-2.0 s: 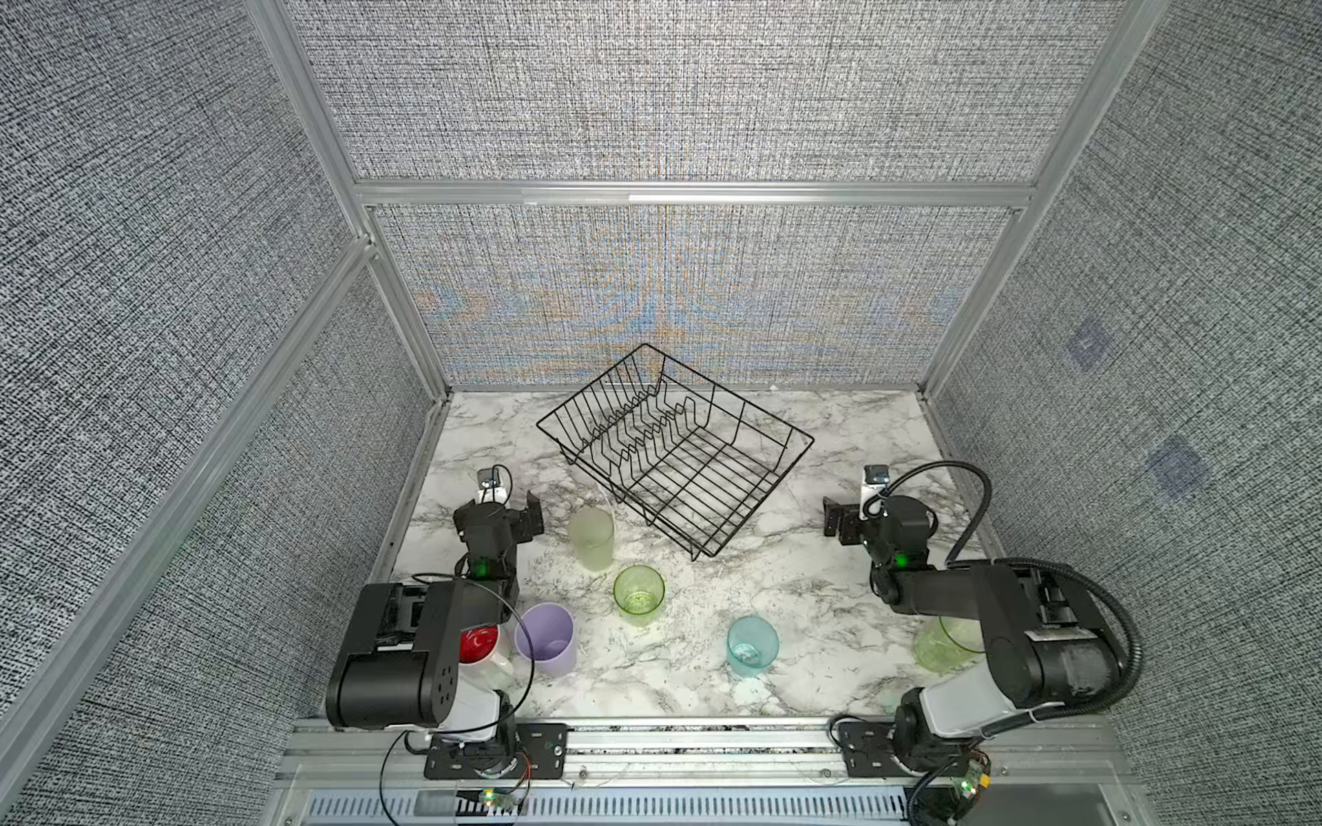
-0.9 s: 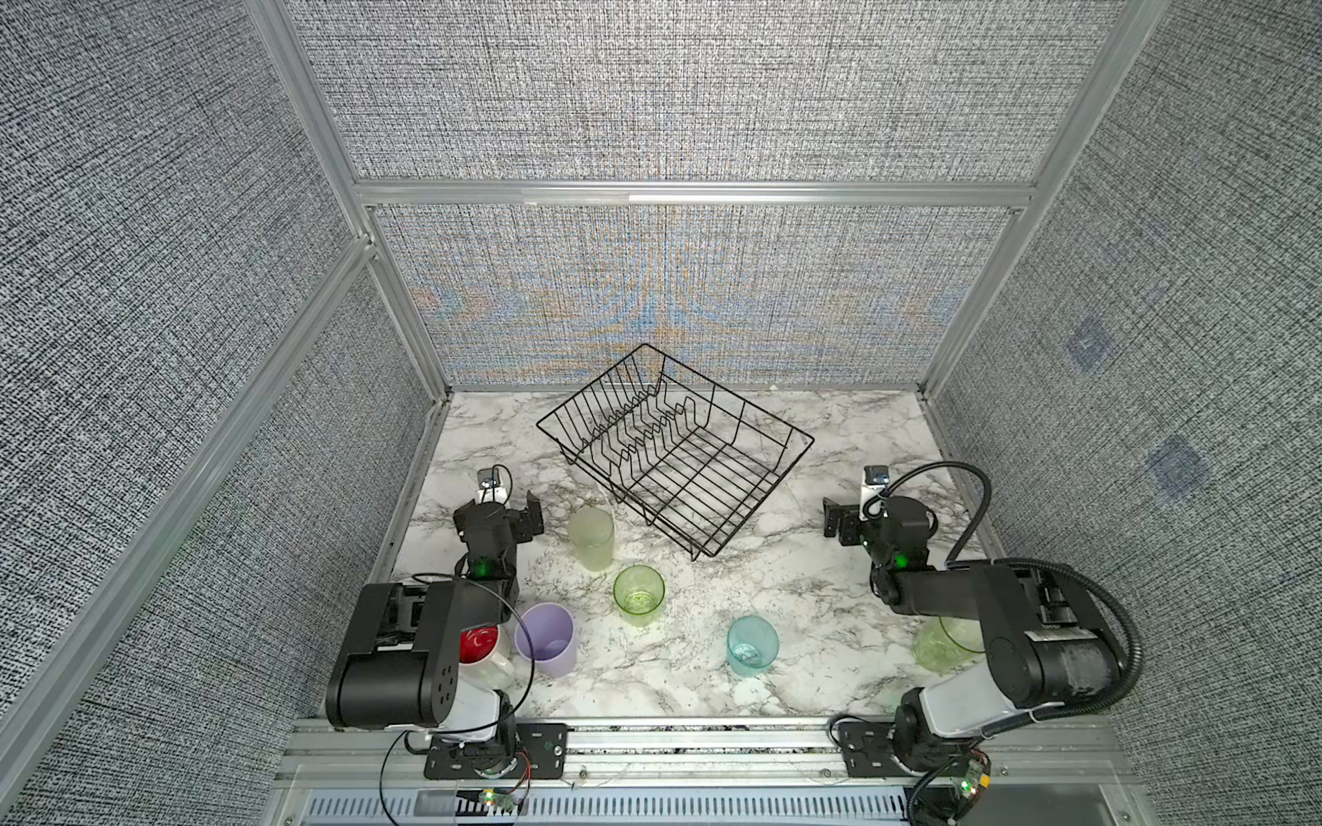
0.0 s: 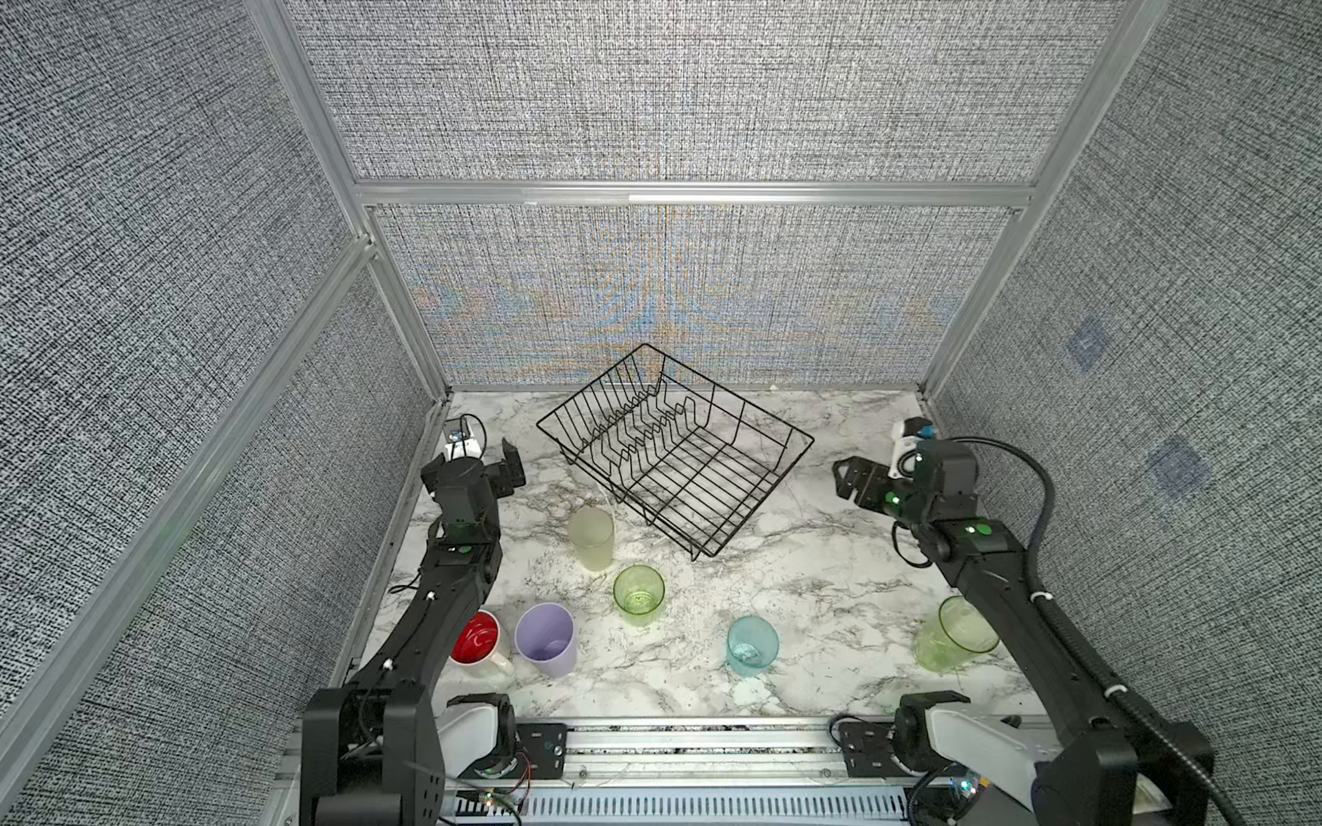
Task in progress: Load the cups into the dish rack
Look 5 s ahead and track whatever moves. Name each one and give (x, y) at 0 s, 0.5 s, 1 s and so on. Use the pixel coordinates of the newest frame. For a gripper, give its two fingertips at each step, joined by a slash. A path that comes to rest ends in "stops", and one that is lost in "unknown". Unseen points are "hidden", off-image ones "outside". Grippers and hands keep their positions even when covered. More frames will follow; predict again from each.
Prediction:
frosted pale green tumbler: (591, 537) (591, 537) (591, 537) (591, 539) (591, 518) (620, 500) (680, 479) (694, 482) (698, 479) (720, 460) (747, 450)
robot's left gripper: (445, 456)/(502, 443) (447, 517)/(493, 479) (525, 535)/(575, 513) (546, 552)/(580, 541) (565, 529)/(568, 528) (595, 496)/(598, 496) (659, 474)/(661, 474) (684, 480)/(685, 481) (693, 466)/(695, 467) (651, 458)/(677, 459) (601, 505)/(643, 497)
robot's right gripper: (834, 465)/(878, 479) (758, 526)/(798, 519) (766, 525)/(809, 520) (772, 527)/(815, 525) (776, 528)/(818, 530) (758, 504)/(790, 511) (719, 480)/(719, 500) (707, 470)/(701, 495) (700, 461)/(691, 483) (721, 446)/(717, 469) (741, 445)/(760, 460)

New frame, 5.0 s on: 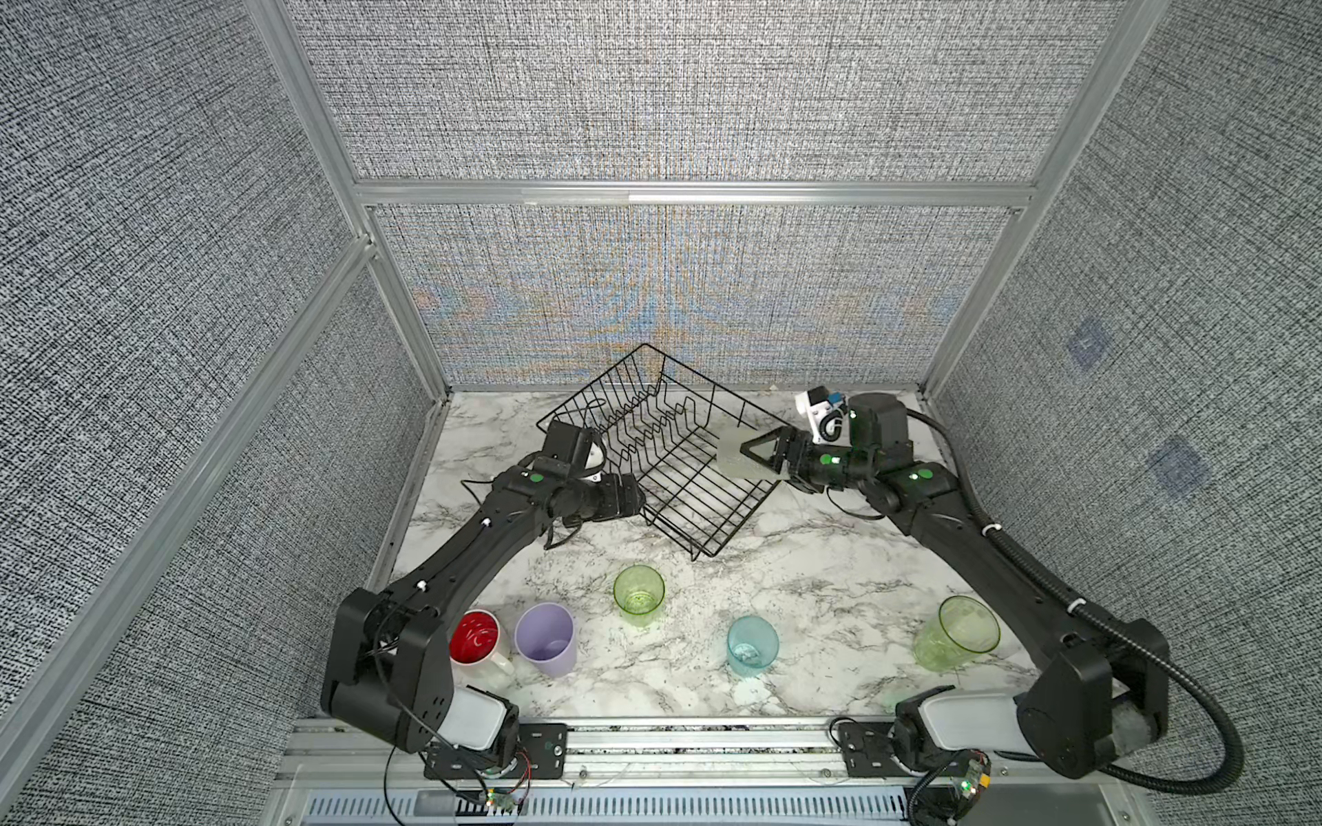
black wire dish rack: (675, 448) (675, 448) (679, 443) (690, 435) (692, 434) (692, 434) (692, 434) (692, 440) (729, 463) stops
frosted pale green tumbler: (748, 452) (770, 475) (791, 477) (820, 475) (838, 455) (794, 436) (750, 467) (773, 498) (824, 506) (789, 458) (784, 442)
robot's left gripper: (602, 508)/(644, 500) (619, 516)/(654, 507) (697, 539)/(724, 531) (786, 544)/(812, 538) (781, 530)/(811, 530) (635, 488)/(686, 487) (539, 443)/(591, 428) (538, 464)/(587, 446) (542, 469)/(590, 450) (531, 491)/(582, 473) (500, 510)/(555, 493)
robot's right gripper: (742, 448)/(762, 463) (763, 476)/(791, 487) (781, 475)/(815, 484) (805, 475)/(841, 486) (823, 455)/(860, 468) (779, 434)/(814, 440) (734, 465)/(767, 464) (755, 508)/(791, 501) (805, 506)/(843, 500) (774, 457)/(810, 453) (785, 432)/(820, 430)

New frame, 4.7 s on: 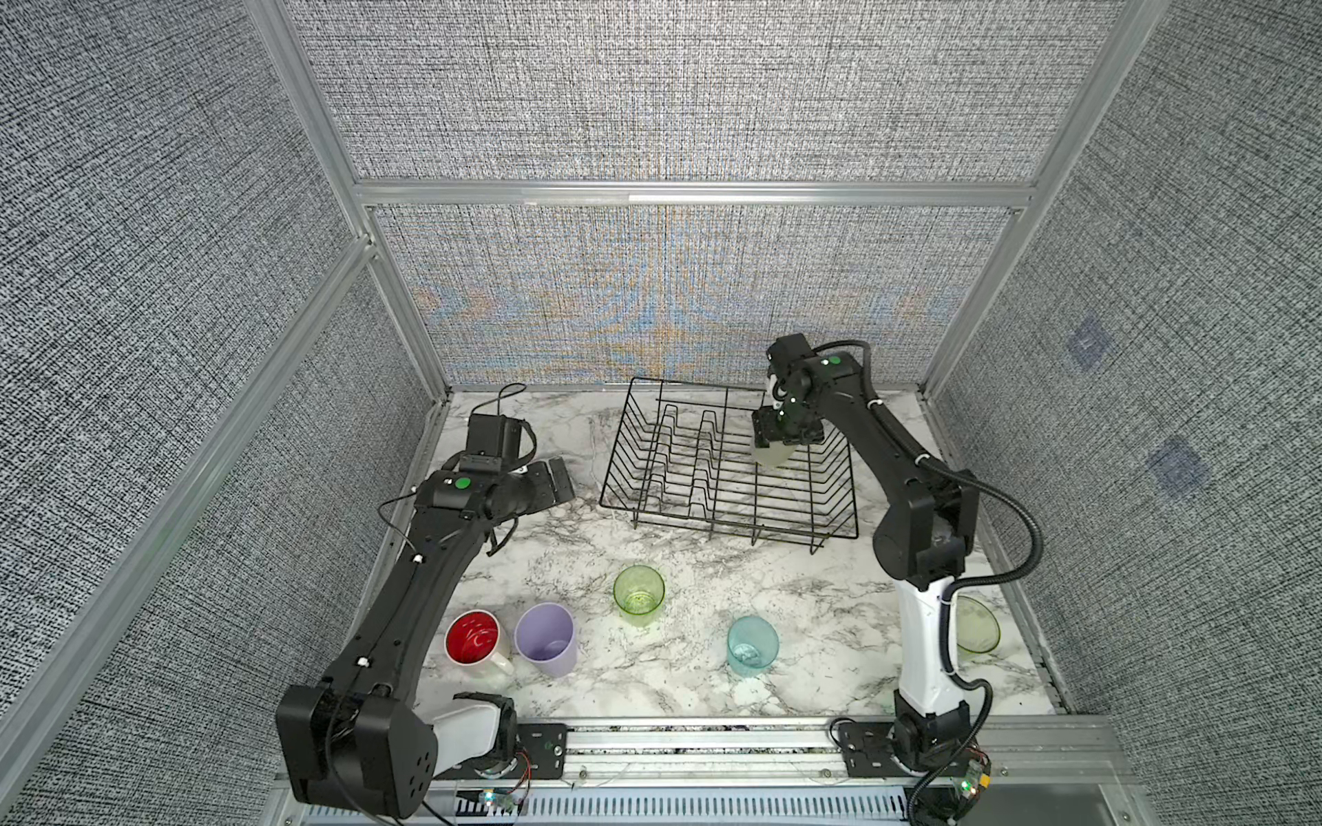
frosted pale green tumbler: (773, 442) (791, 442) (805, 441) stops
purple plastic cup: (545, 638) (545, 638) (545, 638) (545, 638) (547, 638) (556, 636) (576, 611) (576, 560) (640, 493) (708, 443) (740, 440)
robot's left gripper: (514, 500)/(567, 482) (498, 521)/(554, 504) (488, 561)/(545, 539) (483, 601)/(540, 572) (505, 638)/(542, 612) (530, 647)/(546, 635) (542, 621)/(544, 620) (542, 569)/(543, 568) (589, 487)/(590, 486) (667, 450)/(668, 450) (693, 450)/(693, 449)
robot's right gripper: (761, 443)/(797, 439) (790, 432)/(826, 430) (791, 443)/(832, 441) (794, 434)/(837, 433) (800, 427)/(846, 431) (800, 433)/(847, 437) (788, 445)/(831, 450) (778, 465)/(816, 471) (751, 463)/(764, 478) (747, 432)/(742, 466) (757, 410)/(741, 442)

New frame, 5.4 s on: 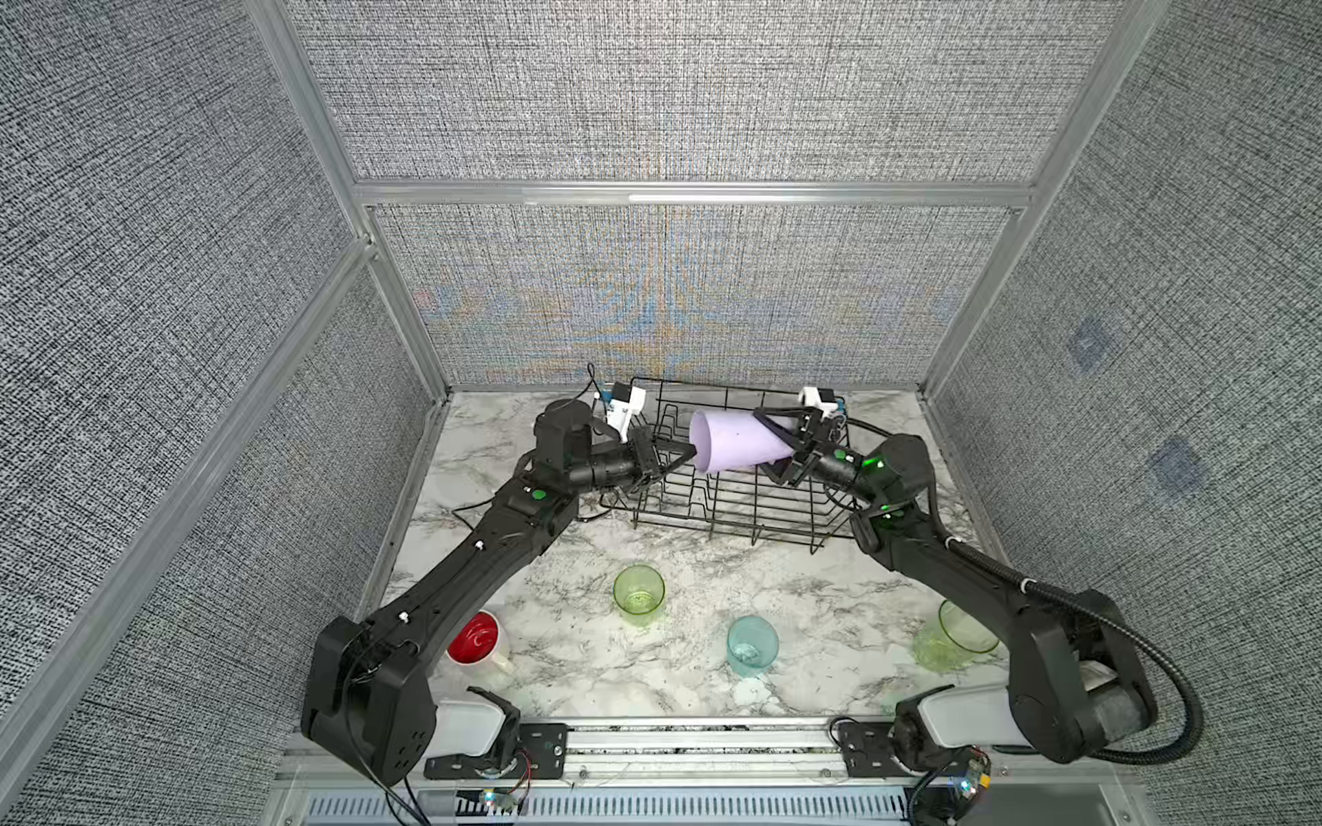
purple plastic cup: (742, 440) (752, 454) (779, 463) (810, 473) stops
short translucent green cup: (638, 595) (638, 595) (638, 595) (638, 595) (638, 595) (638, 595) (638, 595) (638, 595) (645, 581) (679, 541) (712, 501)
robot's left gripper: (692, 451)/(693, 450) (658, 476)/(676, 466) (613, 524)/(647, 516) (594, 558)/(632, 554) (596, 572)/(633, 570) (599, 579)/(636, 576) (607, 582)/(644, 579) (601, 604)/(633, 602) (616, 599)/(619, 599) (635, 548)/(638, 549) (696, 491)/(698, 491)
robot's right gripper: (755, 412)/(741, 438) (760, 427)/(760, 451) (782, 434)/(808, 445) (805, 446)/(839, 450) (801, 456)/(835, 456) (792, 456)/(827, 456) (792, 451)/(835, 452) (818, 443)/(868, 447) (834, 451)/(883, 458) (801, 473)/(840, 473) (760, 474)/(762, 483)

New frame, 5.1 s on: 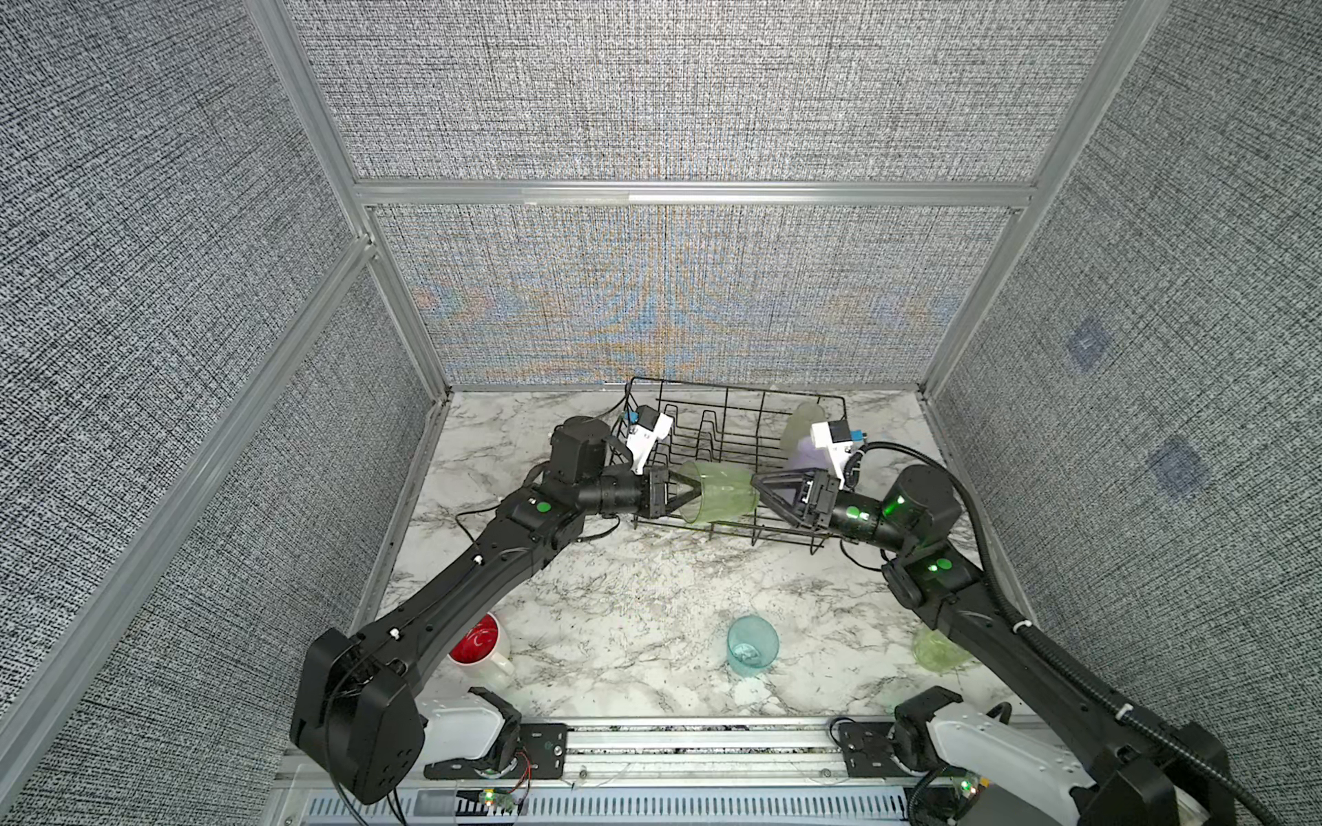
short translucent green cup: (719, 494) (723, 477) (727, 476) (732, 477) (747, 481) (777, 491) (797, 495) (807, 498) (808, 504) stops
robot's left gripper: (701, 488)/(702, 488) (708, 474)/(710, 474) (706, 476)/(708, 476) (718, 474)/(719, 474) (708, 474)/(718, 474) (666, 483)/(682, 483) (582, 501)/(628, 497) (560, 511)/(608, 506) (561, 509)/(609, 505) (555, 518)/(604, 513) (521, 555)/(573, 542)
robot's right gripper: (753, 478)/(752, 489) (747, 463)/(745, 477) (735, 462)/(734, 484) (729, 452)/(721, 472) (734, 460)/(734, 477) (769, 475)/(794, 485) (787, 477)/(821, 482) (791, 483)/(827, 486) (792, 497)/(828, 499) (788, 499)/(832, 502) (799, 483)/(845, 487)

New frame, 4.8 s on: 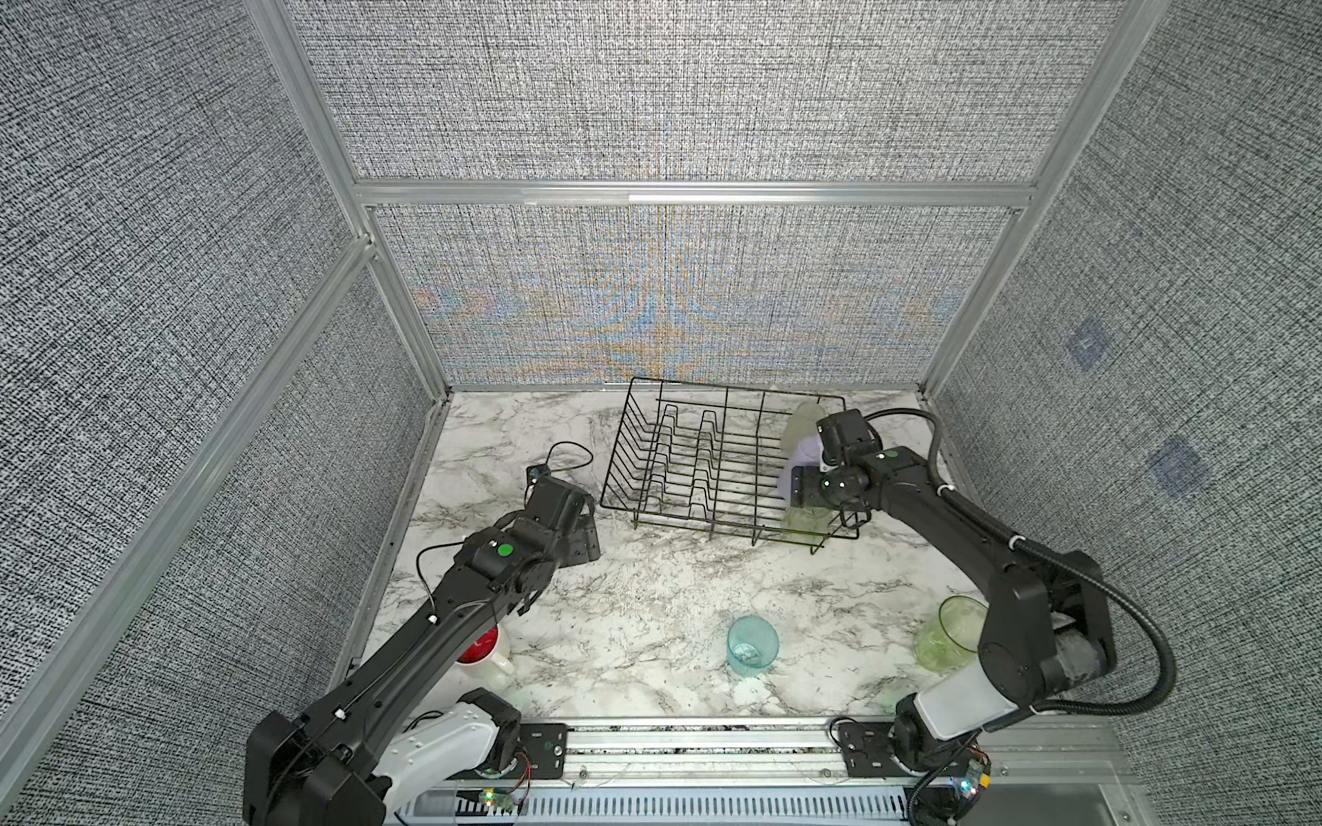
white mug with red interior: (477, 644) (477, 644) (477, 644) (481, 632) (530, 575) (584, 522) (658, 498) (709, 523) (735, 539) (735, 530) (739, 507)
robot's left gripper: (538, 540)/(587, 531) (477, 594)/(529, 566) (463, 623)/(502, 590) (496, 626)/(501, 621) (523, 571)/(527, 567) (605, 500)/(608, 498) (673, 483)/(674, 483) (720, 527)/(720, 528) (743, 550)/(743, 552) (745, 540)/(745, 542) (699, 487)/(703, 500)
robot's right gripper: (794, 492)/(838, 496) (787, 479)/(839, 480) (785, 484)/(836, 478) (790, 495)/(841, 488) (784, 484)/(832, 482) (750, 481)/(780, 480) (727, 511)/(735, 500) (730, 561)/(740, 503) (719, 576)/(723, 509) (720, 561)/(725, 504) (722, 534)/(733, 484)

